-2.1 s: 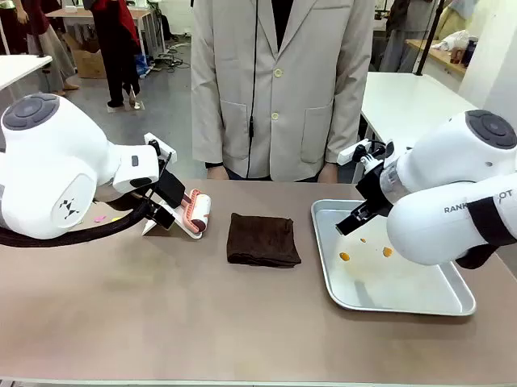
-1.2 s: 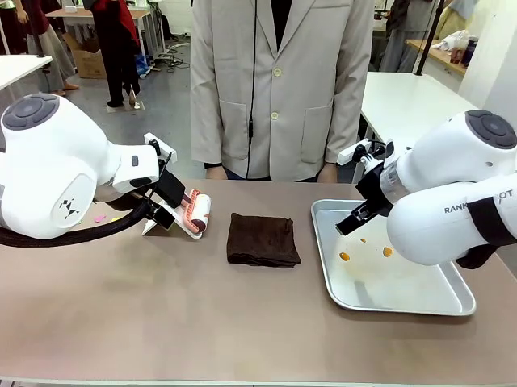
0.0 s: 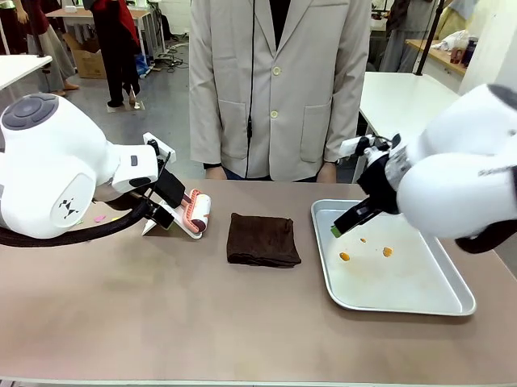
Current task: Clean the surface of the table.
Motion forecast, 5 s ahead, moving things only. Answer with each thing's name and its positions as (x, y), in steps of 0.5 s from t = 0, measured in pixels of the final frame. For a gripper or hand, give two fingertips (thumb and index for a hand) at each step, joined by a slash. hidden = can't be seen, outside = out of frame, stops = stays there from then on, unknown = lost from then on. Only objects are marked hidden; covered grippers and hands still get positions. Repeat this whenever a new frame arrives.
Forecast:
robot's left gripper: (168, 226)/(140, 209) (168, 227)/(140, 209) (168, 227)/(140, 209) (153, 210)/(128, 199) (52, 163)/(43, 173) outside (37, 132)/(44, 167) (13, 133)/(24, 169) outside/(3, 190) (6, 171)/(14, 197) (10, 180)/(16, 202)
robot's right gripper: (361, 219)/(333, 232) (366, 217)/(338, 230) (365, 220)/(337, 232) (384, 216)/(355, 219) (450, 198)/(433, 167) outside outside outside (513, 224)/(515, 184) (403, 198)/(384, 164) (320, 222)/(287, 203)

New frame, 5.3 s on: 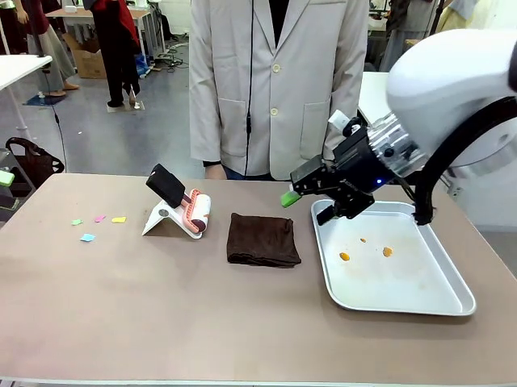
robot's left gripper: (11, 182)/(16, 203) (12, 184)/(16, 206) (27, 166)/(34, 189) (101, 149)/(94, 174) (145, 165)/(131, 185) (153, 165)/(136, 185) (155, 168)/(138, 189) (178, 174)/(158, 193) (181, 180)/(159, 198) stops
robot's right gripper: (317, 222)/(284, 203) (324, 220)/(292, 200) (321, 221)/(289, 202) (284, 221)/(250, 210) (267, 236)/(232, 228) (267, 240)/(232, 234) (289, 228)/(254, 224) (294, 236)/(259, 231) (289, 242)/(255, 237) (292, 243)/(257, 238) (294, 243)/(260, 238)

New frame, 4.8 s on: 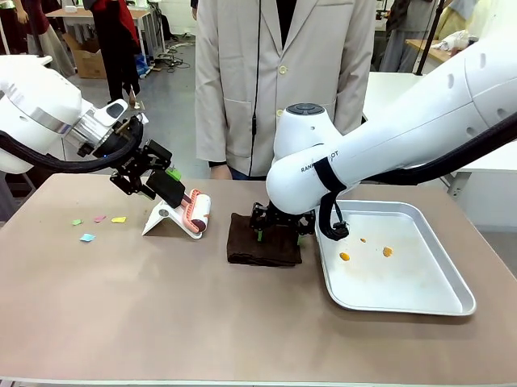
pink lint roller with black handle: (183, 201) (183, 200) (183, 200) (183, 199) (179, 195) (148, 177) (101, 163) (12, 174) (0, 170) (0, 182) (0, 182)
dark brown cloth: (263, 241) (262, 241) (260, 241) (259, 241) (256, 241) (263, 218) (292, 195) (386, 204) (436, 250) (445, 257) (443, 258)
robot's left gripper: (180, 180)/(157, 197) (172, 192)/(172, 192) (173, 191)/(170, 193) (174, 189)/(169, 193) (170, 185)/(165, 189) (146, 167)/(143, 173) (75, 148)/(76, 157) outside outside outside outside
robot's right gripper: (294, 243)/(260, 238) (285, 244)/(267, 241) (277, 242)/(263, 239) (270, 241)/(266, 240) (268, 241)/(264, 240) (258, 213)/(255, 210) (298, 177)/(298, 172) (388, 188)/(390, 183) (441, 238)/(442, 233) (451, 244)/(453, 240) (449, 245)/(451, 241)

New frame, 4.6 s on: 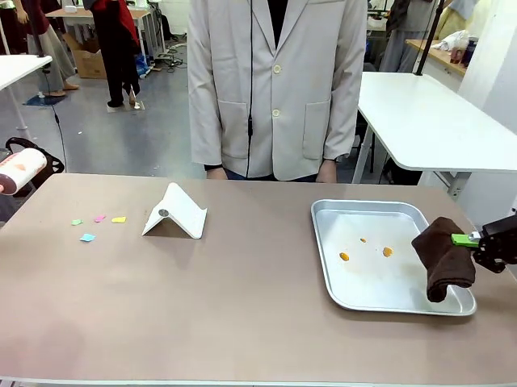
dark brown cloth: (443, 258) (443, 258) (443, 258) (443, 258) (443, 258) (440, 254) (432, 245) (421, 244) (410, 244) (395, 245) (375, 252)
hand on the left: (225, 187)/(220, 196) (226, 186)/(221, 195) (226, 186)/(221, 195) (226, 186)/(221, 195) (227, 185)/(221, 194) (227, 186)/(221, 195) (226, 186)/(220, 195) (224, 186)/(218, 195) (222, 186)/(217, 195) (219, 187)/(213, 196) (214, 192)/(209, 200)
hand on the right: (319, 182)/(324, 191) (319, 182)/(324, 191) (313, 173)/(315, 181) (333, 168)/(348, 185) (344, 165)/(369, 188) (345, 166)/(369, 188) (344, 166)/(368, 189) (341, 166)/(366, 189) (339, 166)/(364, 189) (330, 163)/(351, 186) (321, 172)/(333, 184)
robot's right gripper: (450, 245)/(452, 240) (449, 245)/(451, 241) (449, 245)/(451, 241) (449, 245)/(451, 241) (449, 245)/(451, 241) (448, 246)/(449, 242) (433, 228)/(432, 225) (422, 226)/(420, 224) (405, 237)/(402, 235) (382, 245)/(379, 243) (364, 247)/(361, 246)

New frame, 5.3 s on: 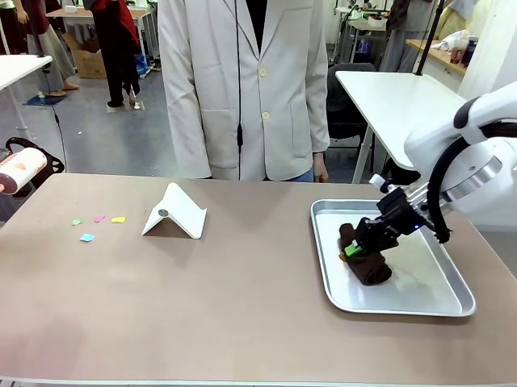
dark brown cloth: (364, 256) (353, 265) (357, 260) (374, 247) (393, 242) (392, 238) (416, 244) (446, 251) (471, 256) stops
hand on the left: (212, 194)/(206, 202) outside (212, 191)/(207, 199) (225, 187)/(219, 196) (222, 185)/(217, 194) (221, 181)/(215, 189) (222, 179)/(215, 187) stops
hand on the right: (316, 177)/(322, 183) (321, 181)/(326, 186) (319, 181)/(326, 188) (323, 182)/(330, 188) (329, 180)/(336, 186) (332, 177)/(337, 184) stops
robot's right gripper: (348, 256)/(346, 255) (338, 266)/(336, 265) (344, 258)/(342, 257) (362, 243)/(359, 241) (387, 237)/(384, 234) (387, 230)/(386, 227) (416, 207)/(418, 202) (471, 211)/(474, 206) (474, 236)/(476, 230) stops

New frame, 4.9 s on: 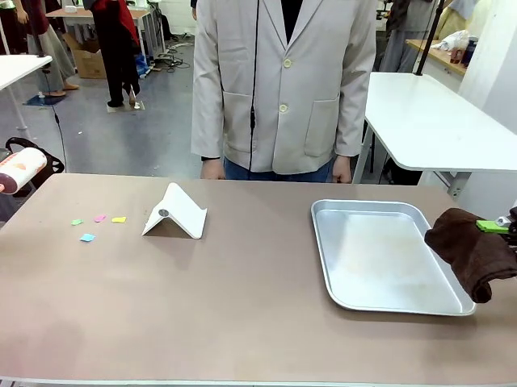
pink lint roller with black handle: (0, 181) (0, 181) (2, 175) (5, 182) (8, 197) (12, 211) (15, 224) (19, 220) (25, 213) (38, 210) (55, 210)
robot's left gripper: outside outside outside outside outside outside outside outside (4, 200)/outside (21, 200)/(15, 205) (37, 200)/(31, 205)

